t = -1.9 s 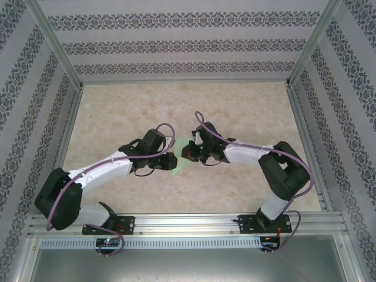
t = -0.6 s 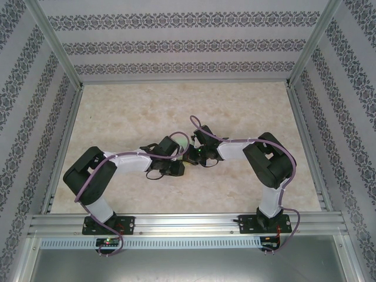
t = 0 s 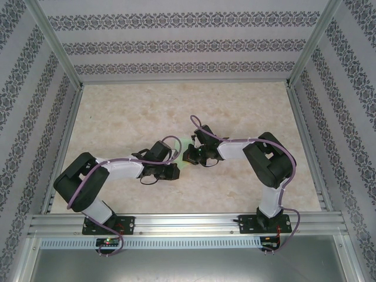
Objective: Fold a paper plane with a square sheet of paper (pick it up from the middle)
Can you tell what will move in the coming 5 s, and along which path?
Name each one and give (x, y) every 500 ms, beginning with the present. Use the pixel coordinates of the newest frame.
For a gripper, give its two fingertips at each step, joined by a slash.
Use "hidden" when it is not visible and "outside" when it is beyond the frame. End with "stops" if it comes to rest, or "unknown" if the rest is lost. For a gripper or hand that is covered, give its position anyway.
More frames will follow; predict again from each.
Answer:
robot's left gripper: (177, 176)/(178, 176) (180, 170)/(181, 169) (177, 171)/(178, 171) (170, 172)/(171, 172) (178, 163)/(179, 163) (178, 164)/(178, 164) (178, 164)/(178, 164) (178, 165)/(178, 165) (177, 165)/(178, 165) (179, 157)/(180, 157) (177, 160)/(178, 160)
robot's right gripper: (183, 161)/(183, 161) (183, 160)/(183, 160) (183, 160)/(184, 160) (183, 160)/(184, 160) (183, 159)/(184, 160) (182, 156)/(183, 156) (185, 160)/(186, 160) (194, 152)/(194, 153) (194, 151)/(197, 153) (191, 155)/(195, 157) (188, 156)/(192, 159)

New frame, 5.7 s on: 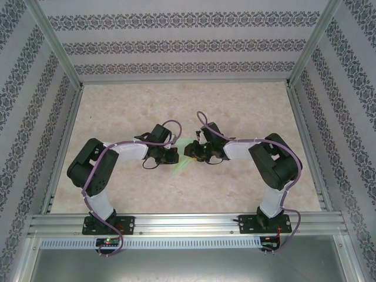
robot's left gripper: (177, 161)/(177, 161) (175, 160)/(178, 159) (173, 169)/(180, 171) (172, 169)/(180, 172) (174, 168)/(179, 170) (173, 170)/(177, 171) (174, 170)/(175, 170) (177, 169)/(177, 170) (177, 171)/(177, 171) (175, 172)/(175, 172) (174, 173)/(174, 173)
robot's right gripper: (184, 155)/(188, 157) (185, 157)/(186, 158) (184, 157)/(185, 157) (184, 156)/(185, 157) (183, 156)/(184, 157) (183, 156)/(184, 156) (183, 156)/(184, 156) (186, 150)/(192, 153) (192, 146)/(196, 149) (181, 153)/(184, 154) (175, 152)/(177, 153)

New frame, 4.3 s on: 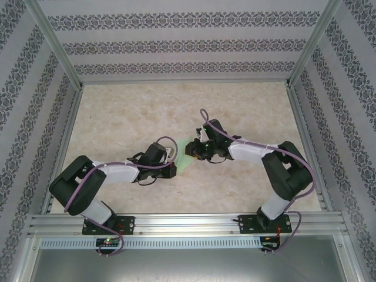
robot's left gripper: (175, 172)/(175, 172) (174, 172)/(174, 172) (174, 173)/(174, 173) (172, 173)/(173, 173) (172, 173)/(172, 173) (167, 173)/(171, 172) (166, 175)/(170, 174) (169, 174)/(171, 174) (170, 175)/(170, 174) (166, 174)/(168, 174) (173, 166)/(175, 166)
robot's right gripper: (185, 153)/(188, 155) (177, 152)/(179, 153) (174, 152)/(176, 154) (173, 154)/(175, 155) stops

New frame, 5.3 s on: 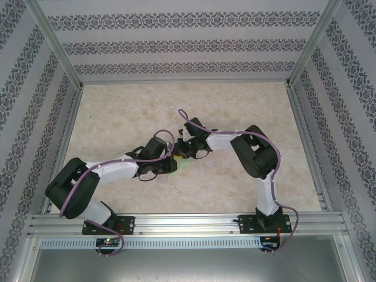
robot's left gripper: (174, 168)/(176, 167) (173, 173)/(174, 173) (170, 175)/(171, 175) (168, 178)/(169, 178) (160, 186)/(162, 185) (170, 171)/(172, 171) stops
robot's right gripper: (171, 155)/(173, 156) (172, 155)/(174, 156) (171, 155)/(173, 156) (171, 156)/(173, 157) (171, 156)/(173, 157) (170, 156)/(172, 157) (170, 156)/(172, 157) (179, 145)/(181, 147) (172, 159)/(173, 160) (173, 164)/(174, 164) (177, 156)/(178, 156)

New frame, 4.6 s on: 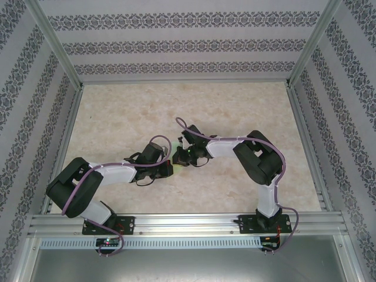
robot's left gripper: (171, 172)/(172, 172) (172, 172)/(172, 172) (171, 172)/(172, 172) (172, 172)/(172, 172) (172, 172)/(172, 171) (171, 172)/(171, 172) (170, 173)/(170, 173) (169, 174)/(170, 173) (169, 173)/(169, 173) (177, 162)/(177, 162) (176, 166)/(177, 166)
robot's right gripper: (174, 164)/(174, 164) (178, 154)/(179, 154) (185, 142)/(186, 143) (191, 137)/(192, 137) (175, 153)/(176, 153) (184, 144)/(185, 144) (188, 137)/(189, 137) (176, 151)/(177, 151) stops

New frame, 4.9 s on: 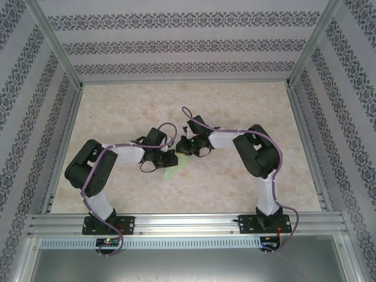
robot's left gripper: (177, 165)/(177, 165) (170, 174)/(171, 174) (162, 185)/(163, 185) (152, 176)/(155, 175) (149, 166)/(153, 165) (151, 165)/(155, 163) (153, 161)/(157, 160) (159, 162)/(163, 161) (166, 160)/(169, 159) (167, 162)/(171, 161) (165, 164)/(169, 163)
robot's right gripper: (177, 152)/(177, 153) (176, 154)/(176, 154) (176, 154)/(176, 154) (175, 154)/(176, 154) (176, 155)/(177, 155) (177, 154)/(178, 154) (177, 152)/(179, 153) (177, 147)/(180, 148) (186, 155)/(192, 157) (185, 160)/(191, 163) (184, 161)/(190, 165)

